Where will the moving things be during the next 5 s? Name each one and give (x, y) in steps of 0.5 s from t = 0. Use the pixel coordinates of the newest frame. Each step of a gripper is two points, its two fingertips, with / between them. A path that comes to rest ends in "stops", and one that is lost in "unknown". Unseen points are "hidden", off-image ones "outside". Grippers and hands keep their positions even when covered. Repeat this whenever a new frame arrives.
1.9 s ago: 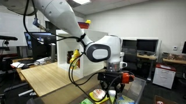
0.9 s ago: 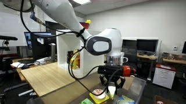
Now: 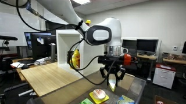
yellow-green cheese wedge: (112, 85) (111, 80) (110, 76) (109, 71) (108, 66) (107, 59) (106, 53) (104, 48) (103, 47) stops
gripper: (116, 86)/(109, 85) (115, 81)/(107, 80) (115, 77)/(107, 76) (113, 71)/(105, 70) (112, 66)/(104, 65) (112, 59)/(104, 59) (110, 53)/(102, 53) (108, 48)/(101, 48) (107, 47)/(99, 47) stops

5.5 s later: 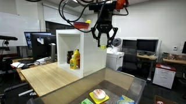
yellow-green cheese wedge: (103, 47) (103, 41) (102, 33) (100, 29) (97, 25) (94, 20) (91, 19) (88, 17) (85, 17) (81, 18) (79, 20)
gripper: (107, 47)/(99, 47) (108, 41)/(100, 41) (107, 34)/(98, 34) (105, 28)/(97, 29) (101, 24)/(94, 25) (98, 21)/(91, 21) (95, 19)/(89, 20) (92, 18)/(85, 18) (88, 18)/(82, 18) (84, 18)/(78, 18) (81, 19)/(75, 20)

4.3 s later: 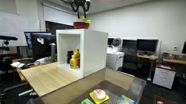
yellow-green cheese wedge: (82, 18) (80, 19) (77, 21) (77, 22) (76, 18) (76, 17) (75, 17) (75, 17) (75, 17) (75, 18) (76, 19)
gripper: (85, 18)/(79, 18) (81, 19)/(76, 19) (80, 21)/(75, 22) (79, 21)/(74, 22) (79, 17)/(74, 18) (78, 16)/(73, 17) (77, 17)/(72, 18) stops

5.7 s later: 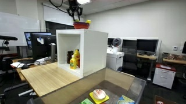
gripper: (79, 21)/(75, 21) (80, 21)/(75, 22) (81, 21)/(77, 22) (82, 20)/(77, 21) (82, 22)/(78, 23) (82, 22)/(78, 23) (83, 22)/(78, 23) (84, 21)/(76, 23) (84, 21)/(76, 22) (85, 18)/(77, 20) (85, 17)/(76, 18)

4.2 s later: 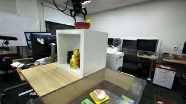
gripper: (85, 20)/(76, 22) (85, 18)/(77, 20) (85, 15)/(75, 17) (84, 13)/(74, 14) (83, 13)/(73, 14) (83, 10)/(72, 11) (82, 8)/(71, 9) (80, 10)/(69, 10) (78, 9)/(66, 10) (75, 8)/(63, 9) (75, 11)/(62, 12)

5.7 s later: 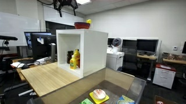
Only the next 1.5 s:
gripper: (75, 16)/(62, 17) (73, 19)/(60, 20) (72, 21)/(60, 22) (72, 21)/(59, 22)

